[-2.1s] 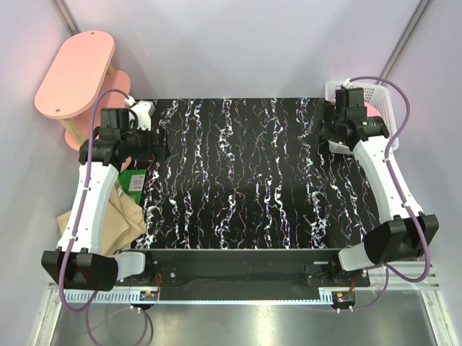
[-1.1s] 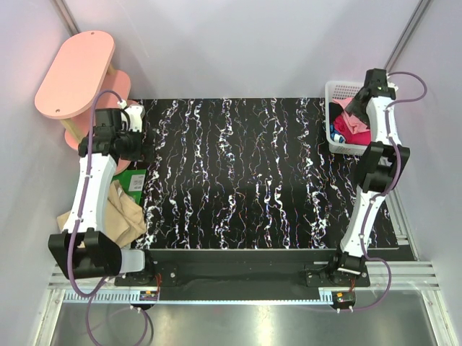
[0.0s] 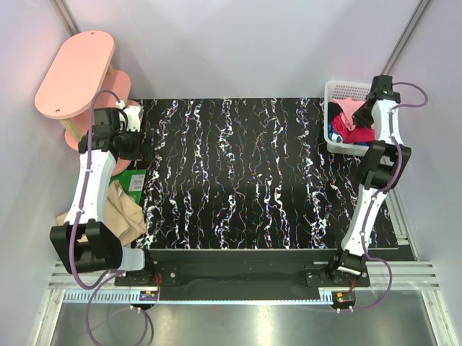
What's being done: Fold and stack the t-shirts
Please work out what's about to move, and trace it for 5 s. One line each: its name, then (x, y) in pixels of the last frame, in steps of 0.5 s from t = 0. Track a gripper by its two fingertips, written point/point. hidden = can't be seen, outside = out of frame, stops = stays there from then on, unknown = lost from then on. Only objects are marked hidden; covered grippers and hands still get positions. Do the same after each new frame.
pink t-shirt: (354, 113) (323, 95) (280, 149) (238, 184) (211, 207) (220, 210) (220, 210) (220, 210) (202, 182) (181, 153) (167, 134)
robot's left gripper: (130, 153)/(154, 156) (127, 150)/(153, 152) (127, 154)/(153, 156) (129, 157)/(155, 160) (136, 158)/(161, 163) (164, 172)/(185, 186) (169, 181)/(188, 197) (181, 198)/(196, 216) (194, 206)/(199, 211) (207, 208)/(207, 208) (155, 126)/(155, 126)
robot's right gripper: (355, 126)/(355, 126) (325, 61)/(325, 61) (283, 118)/(283, 118) (210, 179)/(210, 179) (225, 177)/(248, 170) (299, 144)/(319, 153) (311, 144)/(327, 155) (304, 139)/(322, 149) (261, 185)/(276, 186) (264, 184)/(279, 186) (266, 178)/(279, 180)

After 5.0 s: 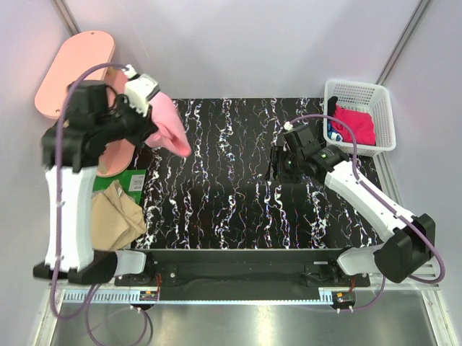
pink t-shirt: (163, 126) (210, 214) (218, 210) (218, 208) (218, 208) (218, 208) (216, 208) (202, 207) (211, 195) (247, 143) (274, 154)
robot's left gripper: (158, 126)/(158, 126) (208, 189)/(208, 189) (198, 169)/(214, 188) (167, 180)/(186, 192) (158, 174)/(178, 183) (159, 173)/(179, 183) (160, 174)/(180, 185) (138, 167)/(161, 170) (138, 162)/(160, 164) (171, 173)/(189, 188) (188, 183)/(204, 198)
robot's right gripper: (265, 179)/(279, 180) (270, 176)/(284, 177) (273, 176)/(288, 178) (247, 206)/(260, 204) (227, 239)/(237, 233) (220, 238)/(230, 233) (221, 224)/(221, 224) (181, 174)/(181, 174) (205, 123)/(205, 123) (284, 70)/(284, 70) (266, 125)/(266, 125)

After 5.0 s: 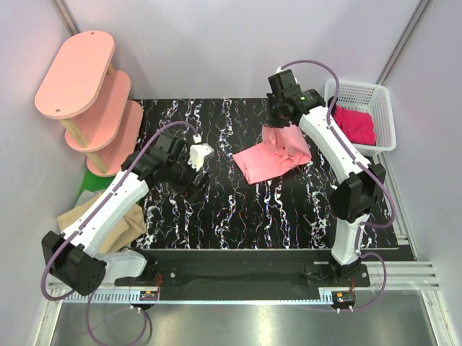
pink t-shirt: (274, 154) (274, 156) (274, 156) (267, 157) (241, 163) (226, 177) stops
robot's left gripper: (188, 184)/(204, 199) (217, 158)/(232, 174) (244, 160)/(258, 173) (251, 172)/(251, 172) (188, 164)/(188, 164) (181, 193)/(181, 193) (178, 196)/(178, 196) (178, 196)/(178, 196) (177, 195)/(177, 195) stops
robot's right gripper: (268, 125)/(268, 125) (274, 130)/(274, 130) (283, 130)/(283, 130) (283, 130)/(283, 130) (285, 137)/(285, 137) (290, 172)/(299, 173) (243, 181)/(253, 177) (230, 189)/(238, 180) (225, 197)/(230, 189) (232, 184)/(232, 184) (256, 142)/(257, 142)

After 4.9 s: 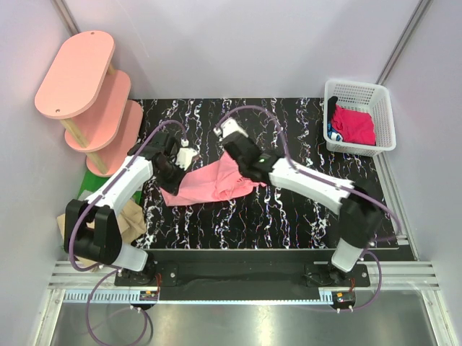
pink t-shirt: (225, 180) (225, 180) (225, 180) (225, 180) (225, 180) (226, 177) (233, 174) (244, 179) (254, 179) (258, 178) (258, 178)
robot's left gripper: (177, 193)/(177, 193) (176, 192)/(176, 192) (176, 194)/(176, 194) (176, 196)/(176, 196) (176, 196)/(176, 196) (175, 197)/(175, 197) (164, 205)/(164, 205) (149, 218)/(158, 230) (164, 184)/(175, 193) (195, 192)/(204, 202) (199, 199)/(203, 203)
robot's right gripper: (253, 150)/(253, 150) (235, 182)/(248, 170) (228, 196)/(237, 184) (225, 193)/(229, 187) (230, 186)/(230, 186) (244, 144)/(244, 144) (295, 117)/(295, 117) (311, 120)/(311, 120) (309, 128)/(309, 128) stops

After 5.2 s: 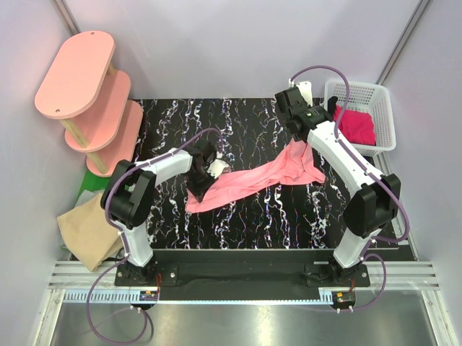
pink t-shirt: (258, 178) (254, 179) (248, 184) (247, 185) (246, 187) (245, 188) (245, 189) (245, 189) (246, 190) (249, 195) (244, 179)
robot's left gripper: (201, 201)/(201, 201) (193, 189)/(193, 189) (172, 220)/(179, 235) (181, 195)/(183, 197) (181, 206)/(186, 211) (178, 204)/(186, 213) (177, 214)/(184, 222) (184, 219)/(184, 219) (180, 163)/(180, 163) (155, 203)/(155, 203) (156, 183)/(156, 183)
robot's right gripper: (306, 129)/(306, 129) (305, 129)/(305, 129) (306, 129)/(306, 129) (305, 130)/(305, 130) (305, 130)/(305, 130) (304, 130)/(304, 130) (304, 129)/(304, 129) (304, 129)/(304, 129) (316, 122)/(316, 122) (336, 139)/(336, 139) (326, 142)/(326, 142)

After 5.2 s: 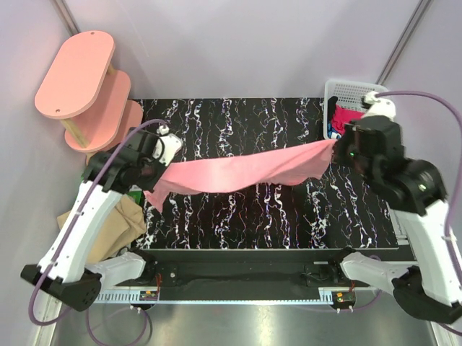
pink t-shirt: (241, 172) (253, 193) (250, 193) (247, 182) stops
robot's left gripper: (152, 180)/(152, 180) (149, 192)/(149, 192) (169, 182)/(169, 182) (154, 158)/(171, 173) (160, 187)/(177, 201) (165, 179)/(183, 190) (165, 181)/(183, 193) (164, 182)/(182, 193) (163, 186)/(181, 197) (166, 191)/(177, 197) (168, 194)/(172, 196)
robot's right gripper: (336, 144)/(336, 144) (342, 144)/(342, 144) (310, 140)/(310, 140) (304, 131)/(312, 134) (310, 146)/(318, 148) (309, 173)/(317, 176) (309, 176)/(318, 179) (311, 181)/(314, 182) stops

